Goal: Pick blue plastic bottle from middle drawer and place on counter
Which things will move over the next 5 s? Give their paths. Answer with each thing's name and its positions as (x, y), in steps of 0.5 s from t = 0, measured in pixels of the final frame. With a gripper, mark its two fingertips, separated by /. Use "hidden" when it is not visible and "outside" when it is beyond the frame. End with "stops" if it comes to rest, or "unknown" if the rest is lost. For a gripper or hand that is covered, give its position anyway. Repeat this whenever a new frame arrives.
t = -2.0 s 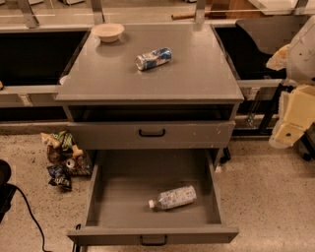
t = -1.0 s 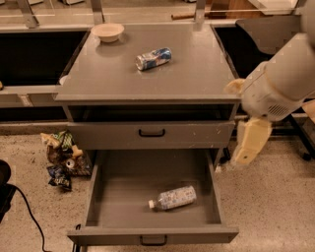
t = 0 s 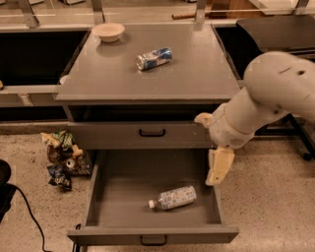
clear plastic water bottle: (173, 198) (173, 198) (173, 198) (173, 198) (173, 198) (173, 198) (173, 198) (173, 198) (173, 199) (177, 195) (181, 190)
robot gripper: (194, 120)/(208, 184) (189, 137)/(203, 196) (183, 147)/(198, 201) (177, 153)/(193, 204) (172, 159)/(188, 206) (169, 164)/(184, 209) (166, 170)/(180, 212) (167, 177)/(177, 214) (168, 188)/(173, 211) (173, 183)/(178, 206) (178, 179)/(184, 202)

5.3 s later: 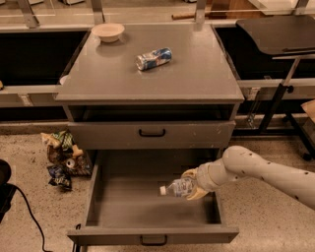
clear plastic water bottle: (184, 188) (184, 179) (185, 168) (187, 161) (190, 141) (193, 107) (193, 92) (191, 87) (190, 82) (191, 76) (192, 71)
robot gripper: (181, 177)/(188, 199) (180, 168)/(187, 191) (181, 156)/(190, 181) (182, 148)/(192, 175) (185, 127)/(195, 155) (189, 94)/(199, 123) (189, 78)/(199, 108) (188, 73)/(196, 102) (188, 68)/(194, 96) (188, 63)/(192, 89) (189, 58)/(190, 83)

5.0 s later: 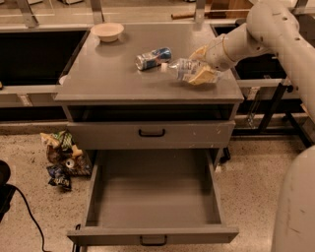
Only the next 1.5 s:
clear plastic water bottle: (192, 71) (195, 68) (196, 66) (193, 59)
robot gripper: (189, 58)/(190, 83) (192, 55)/(192, 80) (194, 54)/(192, 78) (200, 39)/(196, 84)

